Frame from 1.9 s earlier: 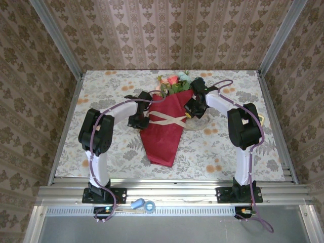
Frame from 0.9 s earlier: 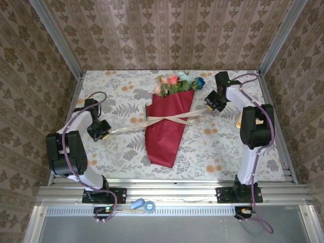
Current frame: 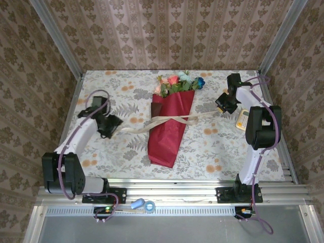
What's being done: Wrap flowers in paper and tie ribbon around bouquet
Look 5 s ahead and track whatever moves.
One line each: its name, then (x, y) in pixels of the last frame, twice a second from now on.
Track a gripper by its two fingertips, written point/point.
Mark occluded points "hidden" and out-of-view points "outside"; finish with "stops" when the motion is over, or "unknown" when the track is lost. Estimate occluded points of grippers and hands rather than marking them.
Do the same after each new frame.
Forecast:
flower bouquet in red paper: (171, 117) (171, 117) (171, 118) (174, 117) (177, 117) (177, 117) (177, 117) (177, 117) (179, 117) (182, 116) (183, 116)
cream ribbon: (169, 119) (169, 119) (170, 119) (172, 118) (173, 117) (173, 117) (173, 117) (173, 117) (175, 117) (178, 117) (179, 118)
robot's left gripper: (114, 133)/(120, 125) (146, 134)/(148, 124) (151, 124)/(151, 124) (155, 120)/(155, 120) (157, 121)/(158, 120) (158, 120)/(158, 120) (158, 120)/(158, 120) (158, 121)/(158, 120) (154, 118)/(154, 118) (136, 119)/(136, 119) (144, 128)/(145, 117)
robot's right gripper: (220, 109)/(220, 109) (220, 110)/(220, 110) (221, 110)/(221, 110) (215, 111)/(218, 115) (201, 113)/(204, 119) (193, 113)/(195, 118) (194, 116)/(196, 123) (192, 115)/(193, 119) (199, 114)/(199, 114) (219, 109)/(219, 110) (217, 110)/(217, 110)

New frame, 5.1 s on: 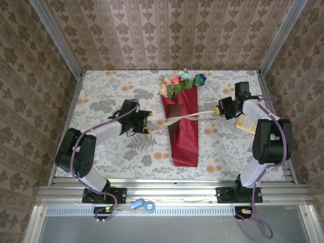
flower bouquet in red paper: (183, 116) (183, 116) (184, 116) (185, 116) (185, 115) (185, 115) (186, 115) (189, 115) (191, 115) stops
cream ribbon: (179, 118) (180, 118) (181, 117) (181, 117) (180, 117) (180, 117) (181, 117) (184, 118) (187, 118) stops
robot's left gripper: (150, 128)/(151, 116) (165, 128)/(165, 123) (169, 119)/(169, 119) (169, 118)/(169, 118) (169, 118)/(169, 118) (154, 117)/(154, 117) (149, 117)/(148, 115) (171, 124)/(171, 113) (179, 131)/(180, 122) (180, 124)/(180, 124) (180, 123)/(180, 123)
robot's right gripper: (217, 110)/(217, 110) (217, 110)/(217, 110) (215, 110)/(216, 116) (200, 114)/(203, 122) (201, 116)/(201, 117) (216, 111)/(216, 111) (220, 114)/(220, 115) (222, 114)/(222, 115) (221, 115)/(222, 115) (221, 116)/(221, 116) (210, 113)/(212, 122)

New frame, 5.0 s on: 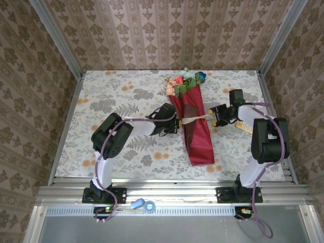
cream ribbon: (187, 119) (186, 119) (185, 119) (183, 119) (182, 120) (181, 122) (181, 124) (181, 125) (183, 127) stops
robot's left gripper: (180, 123)/(180, 123) (178, 122)/(178, 121) (170, 120)/(170, 119) (162, 118)/(162, 117) (158, 118)/(158, 118) (156, 120)/(156, 119) (153, 120)/(153, 120) (154, 122)/(154, 121) (160, 129)/(159, 120) (176, 132)/(177, 123) (181, 125)/(181, 125)
robot's right gripper: (210, 113)/(212, 121) (208, 116)/(208, 116) (215, 112)/(215, 112) (220, 116)/(220, 116) (222, 118)/(222, 118) (224, 122)/(224, 123) (224, 125)/(224, 125) (225, 127)/(225, 127) (228, 128)/(228, 128) (228, 127)/(228, 127) (221, 123)/(223, 131)

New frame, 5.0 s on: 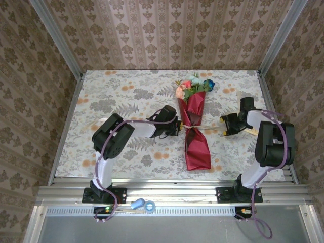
robot's left gripper: (181, 125)/(181, 125) (181, 124)/(181, 124) (176, 123)/(176, 123) (173, 124)/(173, 123) (171, 126)/(171, 125) (167, 128)/(167, 123) (150, 124)/(151, 116) (151, 133)/(152, 125) (153, 129)/(153, 129) (160, 114)/(160, 113) (180, 109)/(180, 108)
robot's right gripper: (221, 123)/(223, 131) (208, 127)/(208, 127) (208, 127)/(208, 127) (207, 123)/(207, 124) (208, 127)/(208, 127) (207, 127)/(208, 129) (207, 119)/(211, 126) (210, 117)/(215, 123) (214, 117)/(219, 123) (231, 113)/(237, 118) (233, 117)/(240, 121)

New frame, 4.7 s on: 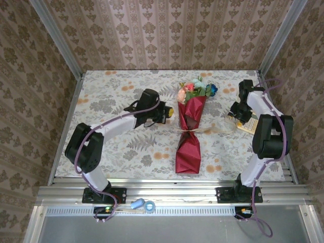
cream ribbon: (188, 129) (190, 128) (192, 128) (193, 127) (194, 125) (186, 117) (175, 115) (171, 126) (173, 128) stops
robot's left gripper: (172, 111)/(172, 111) (183, 109)/(183, 108) (186, 112)/(186, 112) (188, 114)/(188, 113) (190, 114)/(190, 114) (196, 118)/(196, 117) (196, 130)/(196, 130) (194, 135)/(194, 135) (192, 135)/(192, 135) (190, 126)/(190, 126) (179, 122)/(180, 122)
robot's right gripper: (233, 118)/(239, 122) (231, 115)/(238, 118) (234, 112)/(241, 116) (232, 112)/(235, 114) (232, 97)/(232, 97) (197, 83)/(197, 84) (159, 94)/(159, 94) (145, 122)/(146, 122) (149, 126)/(155, 125) (193, 79)/(201, 82) (175, 126)/(180, 127)

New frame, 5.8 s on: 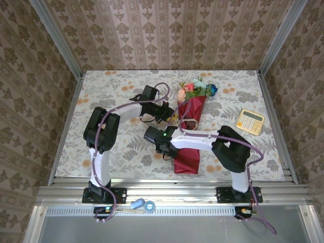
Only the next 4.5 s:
robot's right gripper: (163, 149)/(170, 151) (167, 149)/(167, 149) (174, 136)/(174, 136) (197, 132)/(198, 132) (214, 132)/(215, 132) (218, 124)/(218, 124) (217, 109)/(217, 109) (207, 100)/(207, 100) (200, 111)/(200, 111) (210, 137)/(210, 137)

